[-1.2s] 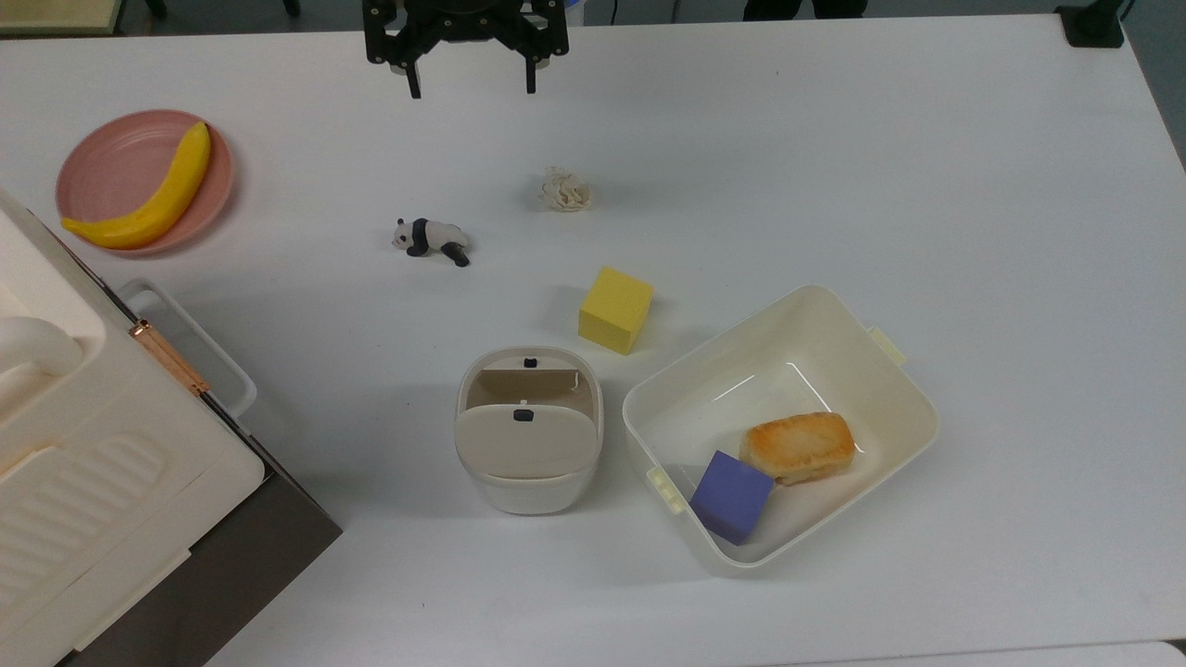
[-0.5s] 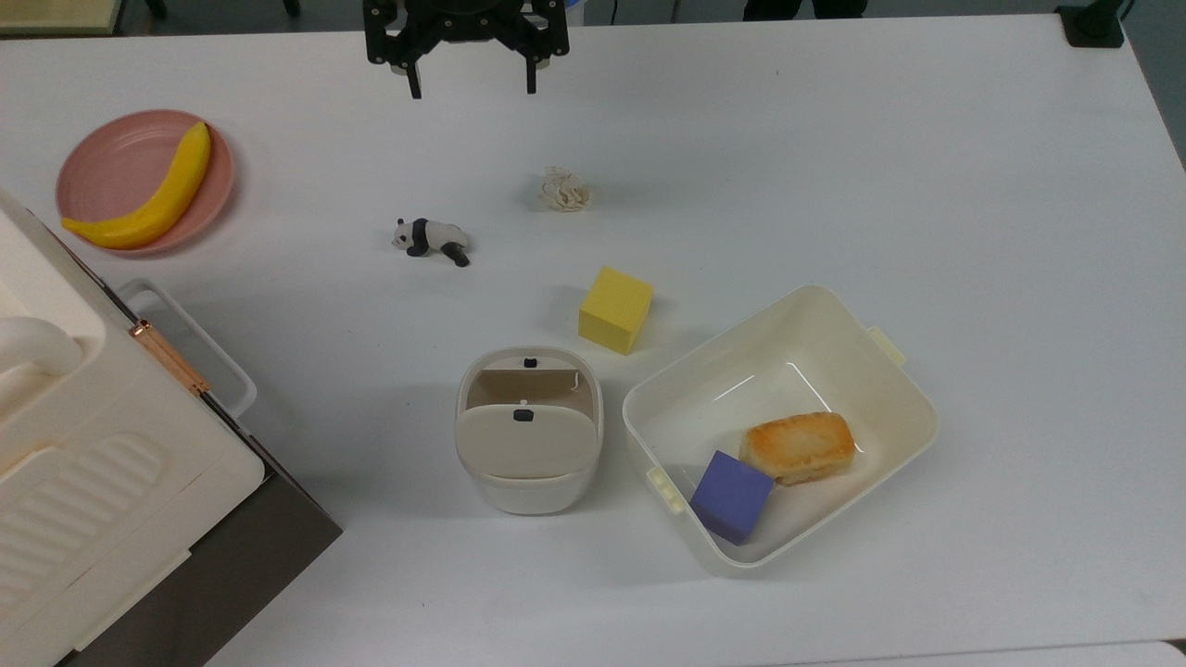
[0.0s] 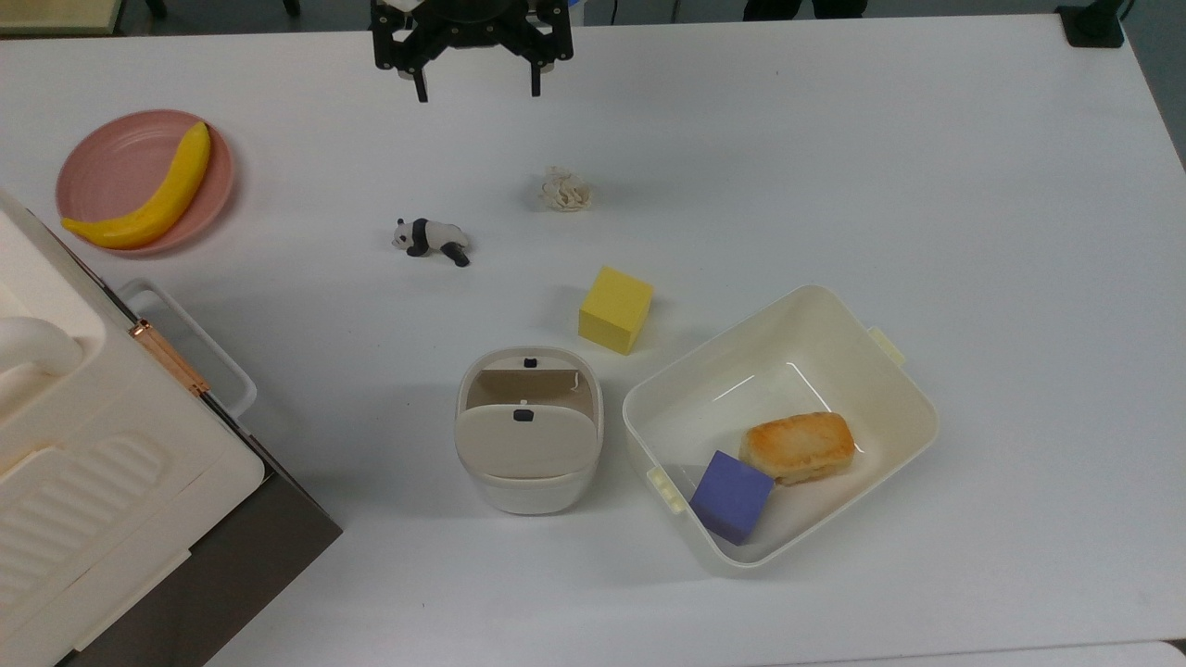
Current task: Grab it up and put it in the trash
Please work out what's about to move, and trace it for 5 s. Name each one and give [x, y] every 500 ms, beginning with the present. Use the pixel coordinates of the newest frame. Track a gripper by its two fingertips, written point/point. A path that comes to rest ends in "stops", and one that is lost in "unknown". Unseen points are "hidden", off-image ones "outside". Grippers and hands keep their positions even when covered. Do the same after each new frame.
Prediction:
crumpled white paper ball: [565, 191] [565, 191] [565, 191] [565, 191] hidden hidden [575, 201] [562, 257] [549, 339] [547, 382] hidden
gripper: [429, 95]/[530, 89] [477, 91]/[569, 80] [537, 153]/[616, 137] [546, 193]/[614, 177] [558, 190]/[588, 183] [570, 187]/[573, 186] [572, 206]/[575, 206] [552, 265]/[556, 265] [541, 340]/[545, 340] [497, 371]/[556, 367] [478, 322]/[559, 318]

